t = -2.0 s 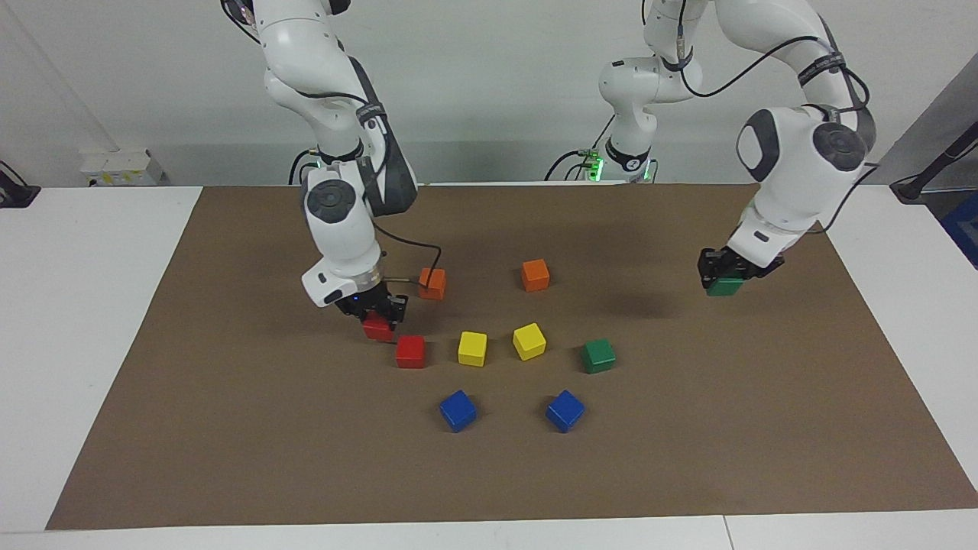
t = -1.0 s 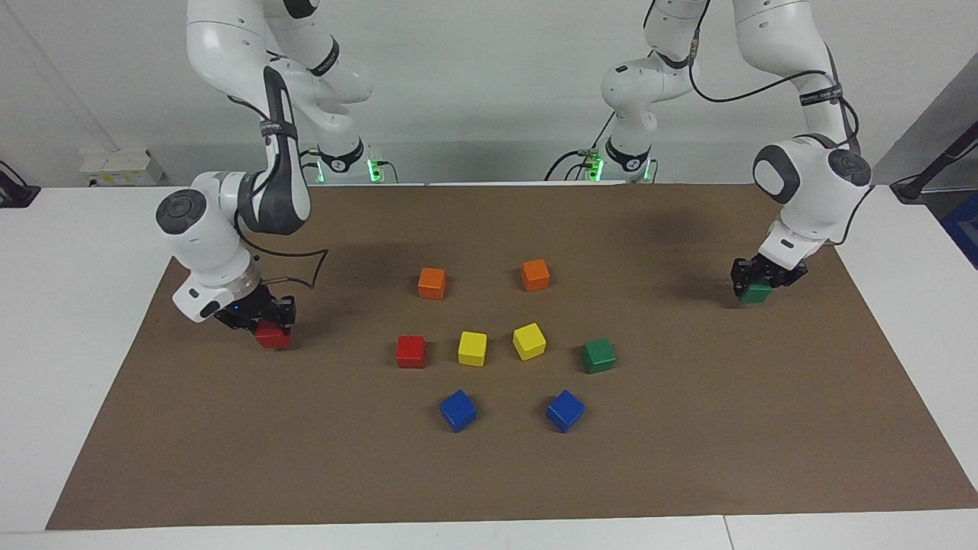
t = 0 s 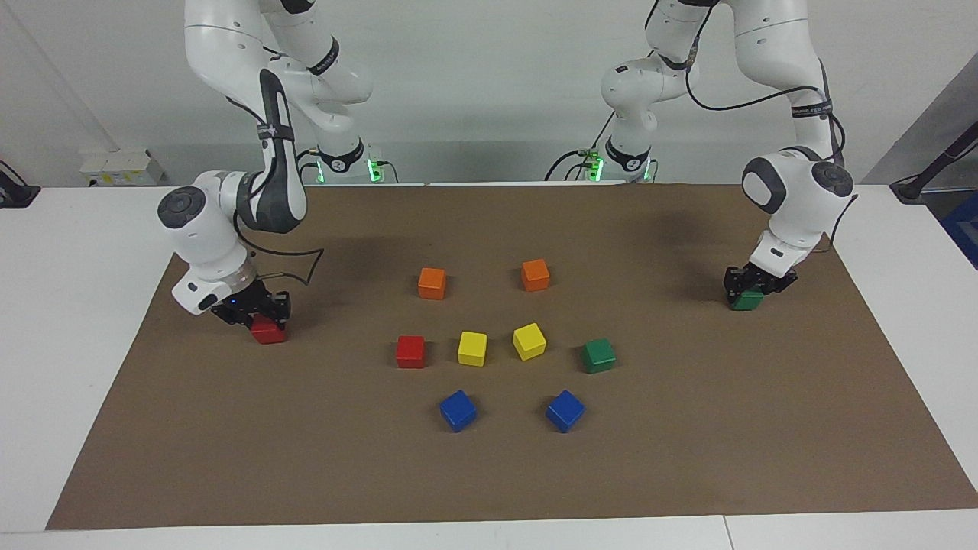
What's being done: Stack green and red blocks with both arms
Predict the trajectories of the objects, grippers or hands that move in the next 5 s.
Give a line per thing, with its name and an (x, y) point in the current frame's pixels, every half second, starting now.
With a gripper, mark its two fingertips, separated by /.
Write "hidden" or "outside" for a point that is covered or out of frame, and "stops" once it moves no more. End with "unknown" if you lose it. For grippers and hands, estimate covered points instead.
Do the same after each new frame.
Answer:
red block: (411, 351) (411, 351) (411, 351) (411, 351) (411, 351) (411, 351) (411, 351) (397, 352) (347, 354) (282, 332) (251, 321)
green block: (597, 356) (597, 356) (597, 356) (597, 356) (597, 356) (597, 356) (597, 356) (597, 356) (598, 355) (676, 320) (749, 291)
robot's left gripper: (733, 302)/(755, 301) (730, 301)/(758, 301) (736, 300)/(776, 300) (721, 306)/(767, 305) (608, 328)/(652, 322) (586, 356)/(628, 350) (582, 363)/(623, 357) (581, 364)/(618, 358) (584, 364)/(607, 361) (639, 340)/(664, 336) (746, 290)/(772, 290)
robot's right gripper: (255, 330)/(280, 328) (251, 331)/(284, 328) (225, 313)/(272, 309) (320, 298)/(370, 304) (366, 332)/(413, 339) (385, 351)/(430, 357) (387, 354)/(430, 360) (392, 354)/(425, 358) (331, 355)/(359, 356) (250, 334)/(280, 332) (235, 322)/(263, 319)

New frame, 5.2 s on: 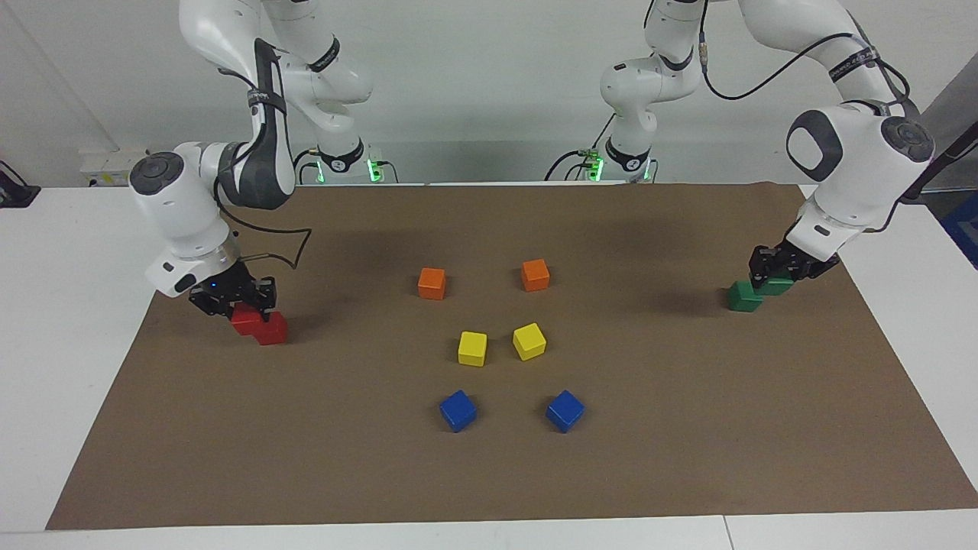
robot's left gripper: (758, 285)/(783, 286) (745, 286)/(770, 286) (749, 286)/(772, 286) (748, 293)/(771, 294) (746, 294)/(769, 294) (745, 293)/(768, 294) (739, 290)/(777, 293) (754, 287)/(796, 291) (780, 275)/(827, 279) (793, 251)/(841, 253) (784, 228)/(835, 227)

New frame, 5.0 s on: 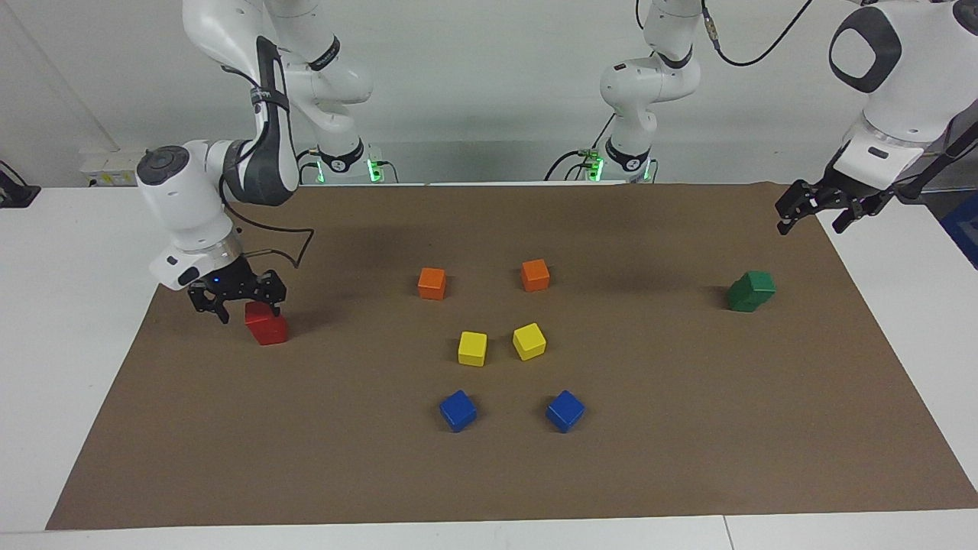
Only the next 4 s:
robot's left gripper: (785, 229)/(836, 227) (761, 208)/(815, 209) (751, 196)/(803, 193) (754, 199)/(806, 195) (756, 202)/(807, 199) stops
robot's right gripper: (227, 320)/(275, 314) (219, 261)/(270, 256) (211, 193)/(265, 188) (211, 214)/(265, 210) (203, 216)/(259, 212) (210, 216)/(266, 211) (203, 214)/(259, 210) (201, 212)/(257, 209) (194, 211)/(251, 209)

